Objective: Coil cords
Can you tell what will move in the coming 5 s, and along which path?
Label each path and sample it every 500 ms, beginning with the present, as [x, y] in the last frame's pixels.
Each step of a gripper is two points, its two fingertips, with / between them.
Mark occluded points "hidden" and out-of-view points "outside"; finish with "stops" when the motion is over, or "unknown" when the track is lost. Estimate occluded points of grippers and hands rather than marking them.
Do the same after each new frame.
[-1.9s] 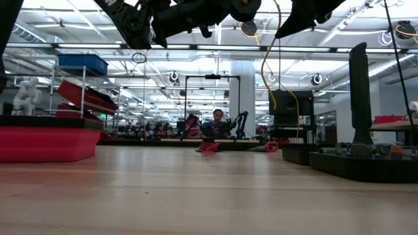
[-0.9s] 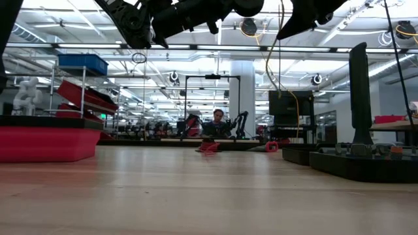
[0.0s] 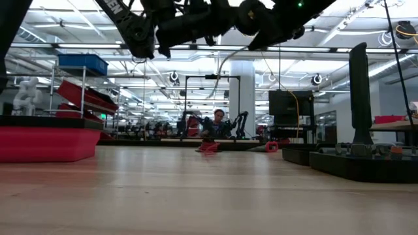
cord spool: [251, 17] [253, 23] [253, 31] [253, 31] [253, 31] [253, 32] [253, 33] [253, 36] [252, 39] [251, 43] [250, 48]
yellow cord: [234, 54] [272, 50] [264, 58] [257, 66] [261, 68] [262, 69] [261, 70] [260, 73] [260, 76] [259, 78] [255, 81]
robot's left gripper: [248, 6]/[248, 6] [250, 16]/[250, 16] [252, 23]/[252, 23] [252, 23]/[252, 23] [252, 23]/[252, 22] [252, 23]/[252, 23] [252, 24]/[252, 24] [253, 24]/[253, 24] [253, 23]/[253, 23] [250, 32]/[250, 32] [246, 40]/[247, 40]
robot's right gripper: [251, 49]/[251, 49] [250, 48]/[250, 48] [280, 66]/[281, 65] [312, 82]/[317, 80] [293, 76]/[297, 76] [268, 69]/[271, 70] [260, 68]/[264, 68] [260, 66]/[262, 67] [260, 66]/[260, 66] [258, 85]/[258, 85] [260, 86]/[260, 86]

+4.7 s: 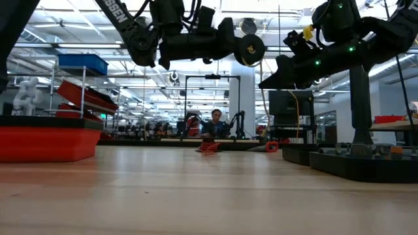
cord spool: [250, 50] [250, 46] [251, 56] [251, 84] [255, 77] [258, 70] [260, 66] [260, 65] [262, 63] [264, 60] [265, 58]
yellow cord: [261, 85] [251, 78] [246, 86] [261, 93] [260, 94] [259, 95] [263, 97] [272, 101] [275, 100] [275, 98] [276, 95]
robot's left gripper: [249, 41]/[249, 40] [248, 36]/[248, 36] [254, 48]/[254, 48] [254, 72]/[255, 72] [261, 59]/[262, 59] [261, 58]/[261, 58] [261, 54]/[261, 54] [262, 53]/[262, 53] [262, 54]/[262, 54] [263, 52]/[263, 52] [266, 46]/[266, 46]
robot's right gripper: [260, 86]/[260, 86] [248, 79]/[248, 79] [237, 78]/[237, 78] [254, 68]/[254, 68] [273, 78]/[273, 78] [272, 93]/[273, 94] [249, 115]/[253, 115] [250, 117]/[253, 116] [269, 97]/[271, 97] [276, 105]/[278, 104] [273, 106]/[275, 106]

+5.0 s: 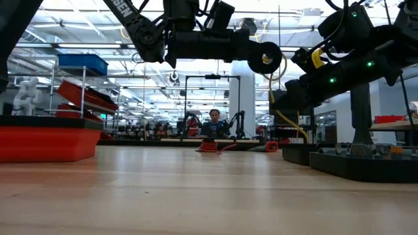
cord spool: [265, 58] [265, 55] [266, 53] [263, 58] [259, 67] [255, 85] [261, 69] [259, 51] [259, 83] [253, 108] [247, 129]
yellow cord: [276, 95] [271, 94] [267, 92] [263, 91] [261, 87] [269, 87] [277, 80] [270, 67] [258, 94] [252, 114] [248, 131]
robot's left gripper: [266, 46]/[266, 46] [267, 42]/[268, 42] [266, 38]/[266, 38] [262, 41]/[262, 41] [261, 55]/[261, 56] [259, 72]/[259, 72] [265, 58]/[266, 58] [261, 41]/[261, 40] [260, 64]/[260, 64] [262, 97]/[263, 97] [255, 112]/[255, 112]
robot's right gripper: [273, 106]/[275, 106] [272, 106]/[275, 105] [263, 110]/[263, 110] [237, 111]/[237, 111] [245, 94]/[245, 94] [252, 69]/[252, 69] [277, 84]/[277, 84] [265, 74]/[265, 74] [250, 99]/[252, 99] [249, 119]/[250, 119] [239, 120]/[240, 121]

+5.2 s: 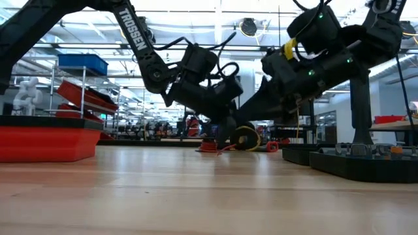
cord spool: [244, 138] [244, 141] [242, 141] [239, 142] [235, 142] stops
yellow cord: [247, 137] [248, 142] [245, 145] [242, 148] [239, 147] stops
robot's left gripper: [252, 125]/[252, 125] [252, 144]/[252, 144] [252, 149]/[250, 161] [250, 152]/[246, 171] [263, 156]/[259, 171] [261, 119]/[259, 132] [235, 22]/[236, 23] [178, 42]/[181, 40] [139, 61]/[143, 54] [129, 62]/[132, 56] [129, 65]/[132, 59]
robot's right gripper: [238, 115]/[241, 118] [253, 95]/[254, 100] [268, 69]/[269, 75] [279, 79]/[281, 82] [280, 81]/[282, 84] [279, 74]/[280, 76] outside outside outside [344, 13]/[337, 17] [339, 41]/[332, 44]

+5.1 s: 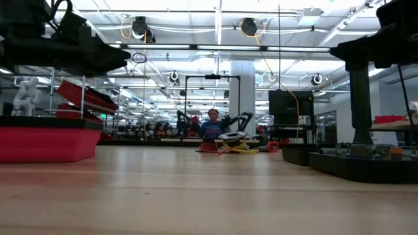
robot's right gripper: [338, 47]/[331, 49] [329, 41]/[325, 44] [329, 35]/[325, 38] stops

